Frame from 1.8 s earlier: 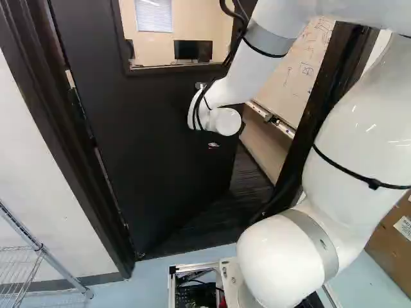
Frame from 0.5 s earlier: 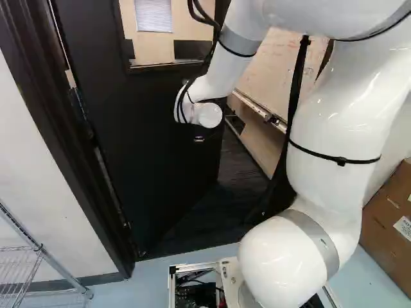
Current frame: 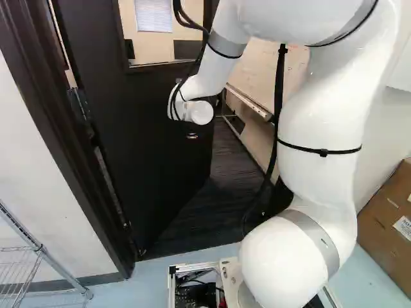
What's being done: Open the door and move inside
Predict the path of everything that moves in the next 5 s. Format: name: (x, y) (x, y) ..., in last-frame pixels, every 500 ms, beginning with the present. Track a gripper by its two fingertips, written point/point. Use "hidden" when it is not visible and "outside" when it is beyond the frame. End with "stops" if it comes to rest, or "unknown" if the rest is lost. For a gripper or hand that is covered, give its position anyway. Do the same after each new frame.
dark door with window: (150, 106) (145, 105) (139, 105) (134, 105) (130, 105) (124, 106) (118, 106) (112, 107) (105, 108) (100, 109) (98, 109)
robot's right gripper: (174, 109)/(197, 112) (167, 107)/(190, 110) (160, 106)/(183, 108) (154, 106)/(177, 108) (147, 106)/(171, 107) (140, 107)/(164, 106) (132, 108)/(156, 106) (124, 110)/(148, 105) (117, 113)/(140, 105) (114, 113)/(137, 105) (119, 113)/(143, 105)

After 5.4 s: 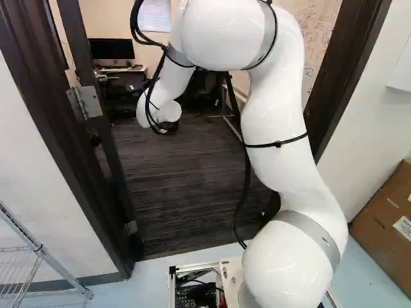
robot's right gripper: (126, 112)/(150, 105) (136, 112)/(159, 105) (146, 111)/(168, 105) (157, 110)/(180, 105) (168, 109)/(191, 106) (178, 108)/(200, 106) (180, 108)/(202, 106) (183, 110)/(206, 108) (190, 114)/(214, 112) (199, 122)/(224, 120) (207, 131)/(233, 129)

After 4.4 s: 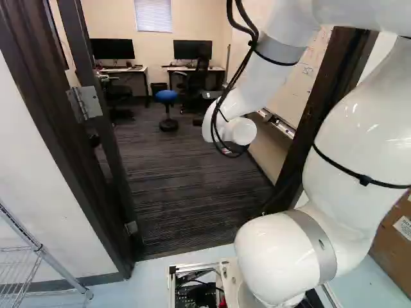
dark door with window: (98, 109) (98, 109) (98, 109) (98, 109) (97, 111) (93, 115) (86, 122) (75, 132) (63, 145) (55, 157) (47, 169)
robot's right gripper: (197, 120)/(222, 118) (206, 129)/(232, 127) (211, 136)/(238, 135) (213, 139)/(240, 138) stops

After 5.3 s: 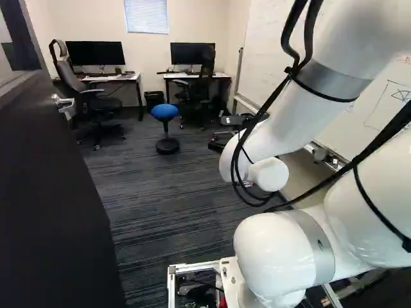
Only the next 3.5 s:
dark door with window: (42, 176) (39, 190) (36, 209) (35, 236) (30, 261) (23, 284) (17, 296) hidden

